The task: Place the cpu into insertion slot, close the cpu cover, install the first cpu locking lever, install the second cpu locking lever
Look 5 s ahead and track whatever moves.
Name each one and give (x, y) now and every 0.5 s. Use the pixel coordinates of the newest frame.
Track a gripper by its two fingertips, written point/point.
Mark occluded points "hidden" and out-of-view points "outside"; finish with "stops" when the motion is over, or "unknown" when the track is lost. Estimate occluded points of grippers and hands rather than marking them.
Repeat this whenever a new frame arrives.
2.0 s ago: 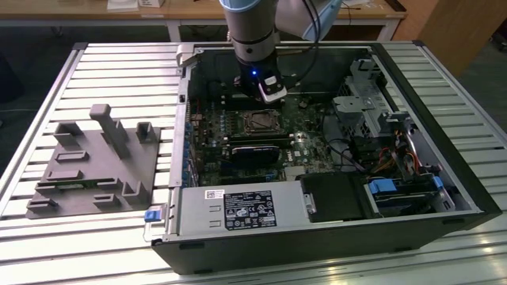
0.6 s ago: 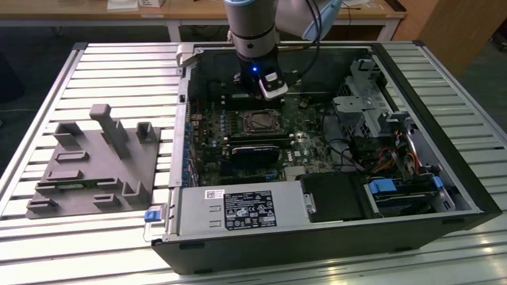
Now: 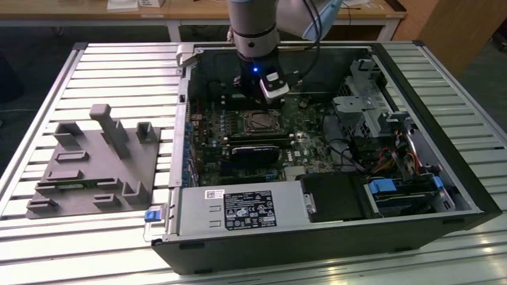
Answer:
gripper: (266, 112)/(265, 112) (266, 116)/(266, 116) (266, 120)/(266, 120) stops

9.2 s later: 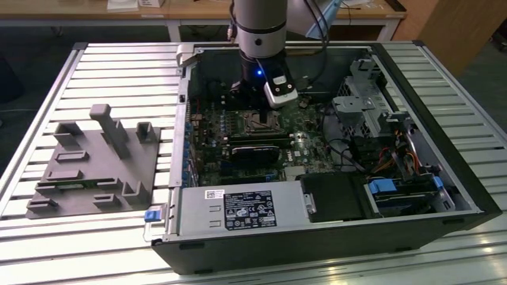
gripper: (265, 126)/(265, 126) (265, 128)/(265, 128) (265, 129)/(265, 129) (264, 130)/(264, 130) (263, 130)/(263, 130) (261, 132)/(260, 132) (257, 133)/(257, 133) (256, 136)/(255, 136) stops

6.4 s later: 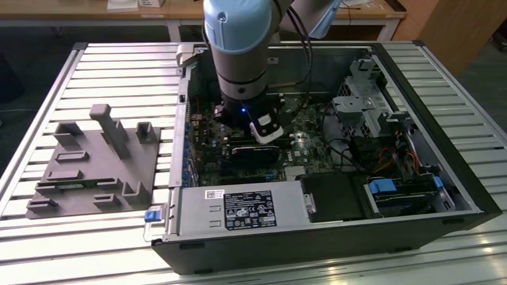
gripper: (249, 138)/(249, 138) (248, 139)/(248, 139) (246, 139)/(246, 139) (244, 138)/(244, 138) (243, 138)/(242, 138) (242, 138)/(242, 138) (242, 137)/(242, 137) (242, 133)/(242, 133) (242, 130)/(242, 130) (245, 132)/(245, 132) (251, 134)/(251, 134)

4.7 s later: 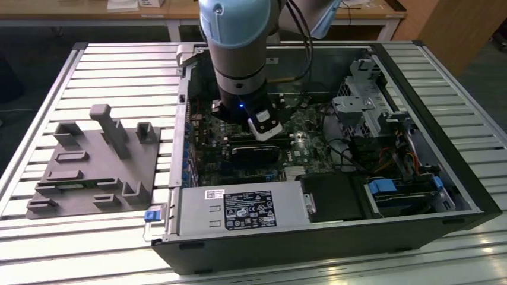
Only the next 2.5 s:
gripper: (247, 133)/(247, 133) (253, 134)/(253, 134) (258, 134)/(257, 134) (260, 131)/(260, 131) (262, 128)/(262, 128) (264, 126)/(264, 126)

